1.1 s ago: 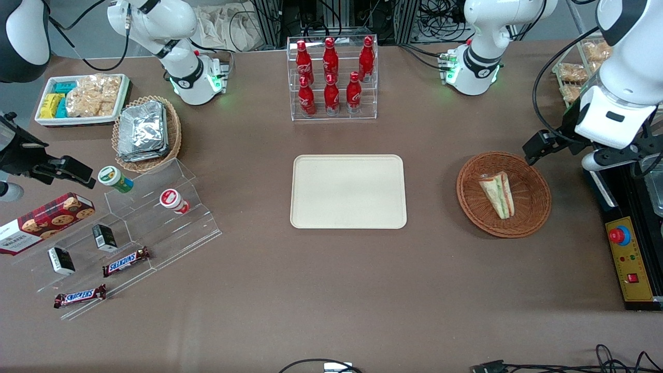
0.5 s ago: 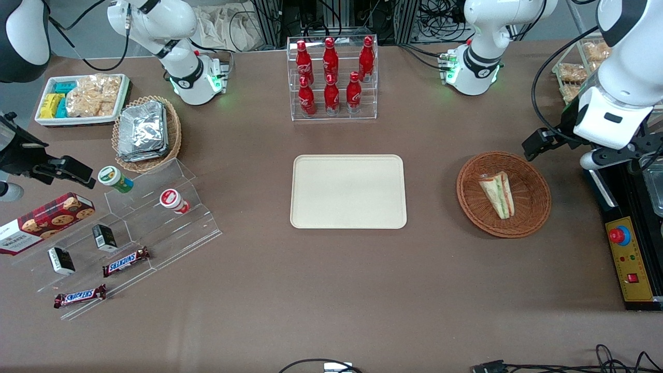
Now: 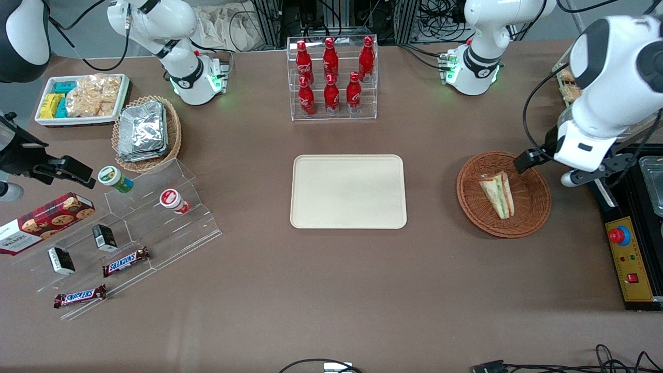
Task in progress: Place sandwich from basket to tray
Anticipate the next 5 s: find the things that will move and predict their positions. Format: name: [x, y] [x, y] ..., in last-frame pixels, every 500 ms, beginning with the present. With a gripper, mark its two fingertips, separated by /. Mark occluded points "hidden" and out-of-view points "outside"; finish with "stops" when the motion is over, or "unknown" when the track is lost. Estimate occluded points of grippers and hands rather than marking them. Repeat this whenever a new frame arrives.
wrapped triangular sandwich: [498, 194] [498, 194] [498, 194] [498, 194] [499, 195] [518, 174] [525, 148] [488, 155] [433, 179] [393, 196] [389, 197]
gripper: [520, 170]/[554, 157] [508, 180]/[534, 168] [496, 189]/[520, 178] [488, 190]/[511, 179] [493, 188]/[502, 184] [511, 170]/[516, 168] [539, 126]/[547, 125] [445, 115]/[452, 115] [394, 154]/[400, 154] [391, 186]/[396, 186] [385, 189]/[394, 188]

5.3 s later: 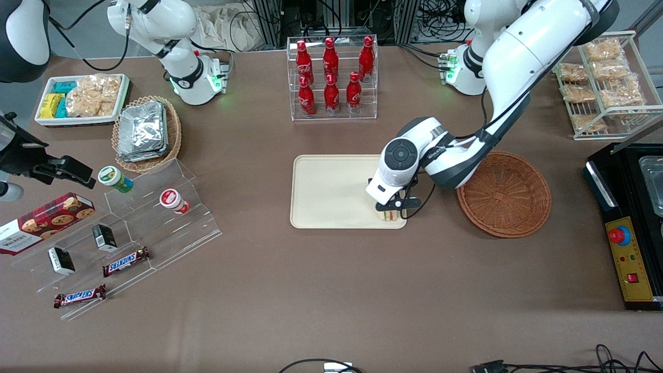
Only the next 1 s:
gripper: [381, 189]/[402, 186] [381, 176]/[413, 170] [452, 156]/[493, 149]

